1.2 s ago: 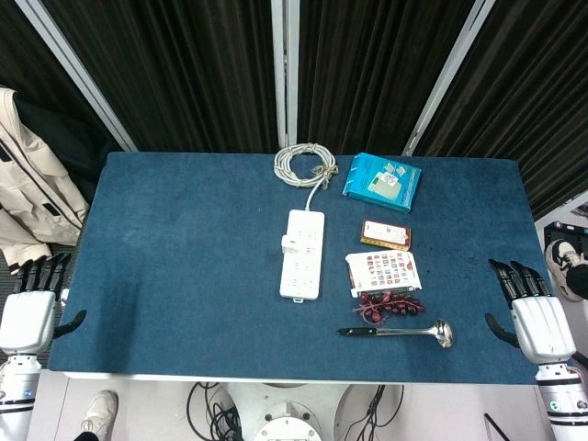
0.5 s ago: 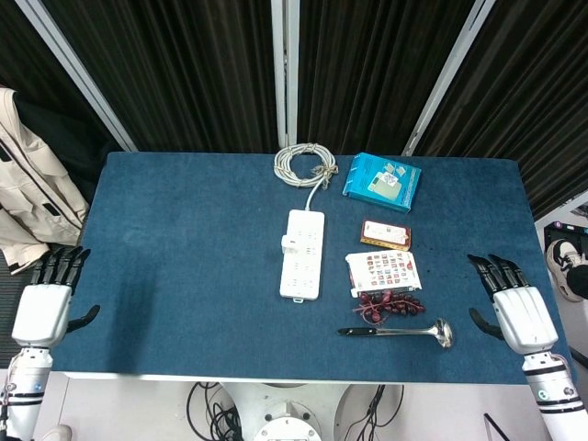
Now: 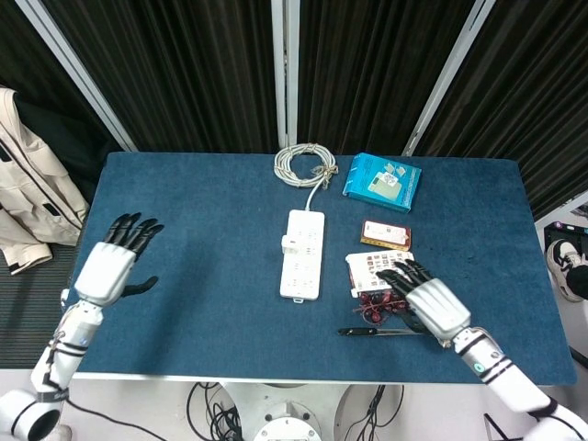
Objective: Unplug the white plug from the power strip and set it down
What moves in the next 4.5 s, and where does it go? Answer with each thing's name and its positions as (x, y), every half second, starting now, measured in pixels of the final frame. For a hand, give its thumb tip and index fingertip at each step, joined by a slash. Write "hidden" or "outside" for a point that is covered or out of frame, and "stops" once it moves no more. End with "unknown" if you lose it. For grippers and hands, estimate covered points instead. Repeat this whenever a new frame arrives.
white plug: (290, 243) (290, 243) (290, 243) (291, 243) (291, 243) hidden hidden hidden (260, 232) (253, 241)
left hand: (156, 278)/(164, 226) (242, 265)/(265, 228) (274, 261)/(299, 232) (284, 256)/(306, 235) (290, 253)/(307, 239) (294, 251)/(303, 242) (293, 249)/(303, 239) (293, 247)/(302, 237) (270, 244)/(282, 230) (242, 249)/(262, 216)
right hand: (395, 310)/(377, 274) (333, 318)/(306, 289) (318, 313)/(292, 286) (313, 311)/(287, 284) (311, 309)/(285, 283) (310, 309)/(285, 283) (311, 309)/(286, 284) (312, 310)/(287, 285) (315, 307)/(290, 281) (340, 297)/(318, 262)

